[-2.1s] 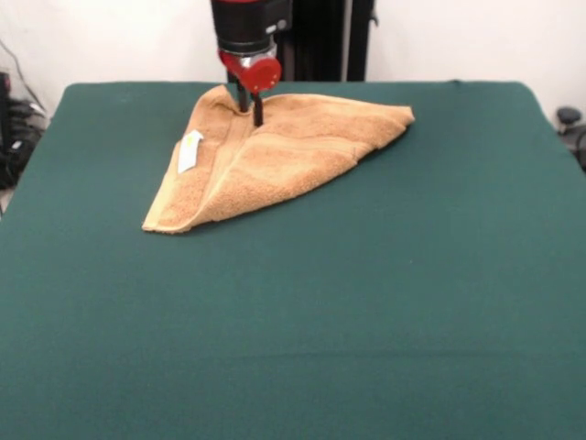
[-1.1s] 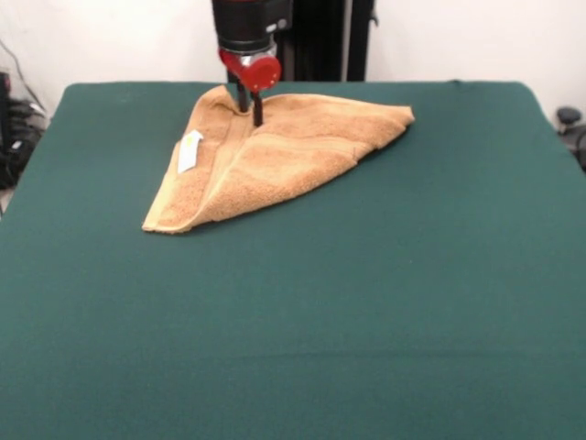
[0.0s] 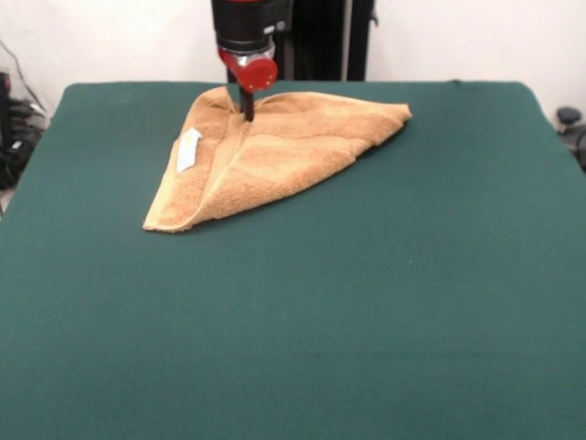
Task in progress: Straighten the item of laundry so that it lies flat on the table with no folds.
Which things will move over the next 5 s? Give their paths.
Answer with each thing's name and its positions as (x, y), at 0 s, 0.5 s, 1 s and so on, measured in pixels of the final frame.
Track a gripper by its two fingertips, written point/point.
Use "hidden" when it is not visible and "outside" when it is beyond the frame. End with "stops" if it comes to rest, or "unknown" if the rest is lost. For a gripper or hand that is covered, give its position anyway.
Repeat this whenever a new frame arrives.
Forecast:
gripper: (245, 118)/(245, 118) (244, 118)/(244, 118) (250, 130)/(242, 116) (250, 131)/(243, 116) (249, 131)/(243, 116) (244, 137)/(239, 121) (230, 144)/(227, 127) (219, 148)/(217, 132) (223, 158)/(220, 142) (231, 165)/(229, 149) (227, 174)/(226, 159)

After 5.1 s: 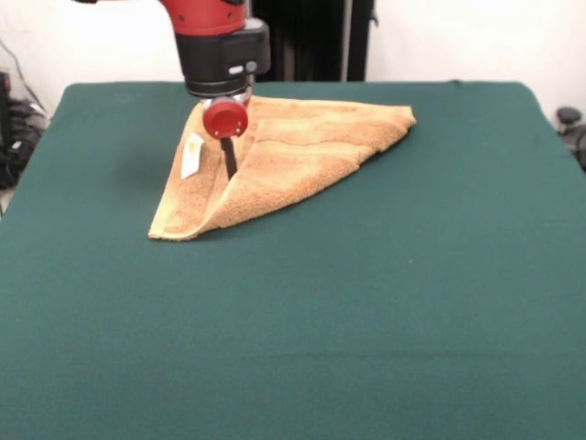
gripper: (229, 180)/(227, 166) (235, 177)/(230, 169) (253, 192)/(247, 191) (266, 201)/(260, 200) (267, 207)/(261, 207) (262, 206)/(259, 211) (235, 155)/(242, 184) (229, 171)/(238, 198) (257, 233)/(261, 230) (264, 232)/(262, 223) (271, 233)/(262, 223)

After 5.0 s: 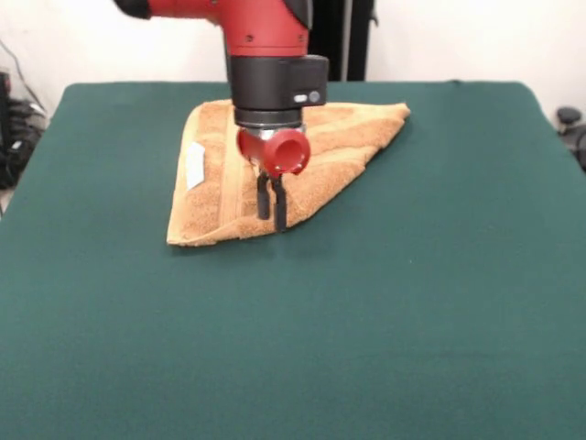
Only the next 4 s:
gripper: (272, 232)/(262, 222) (254, 217)/(241, 205) (170, 145)/(173, 128) (180, 110)/(186, 92) (215, 116)/(218, 99) (244, 138)/(243, 124) (270, 156)/(267, 144) (284, 161)/(281, 147) (284, 162)/(281, 148)

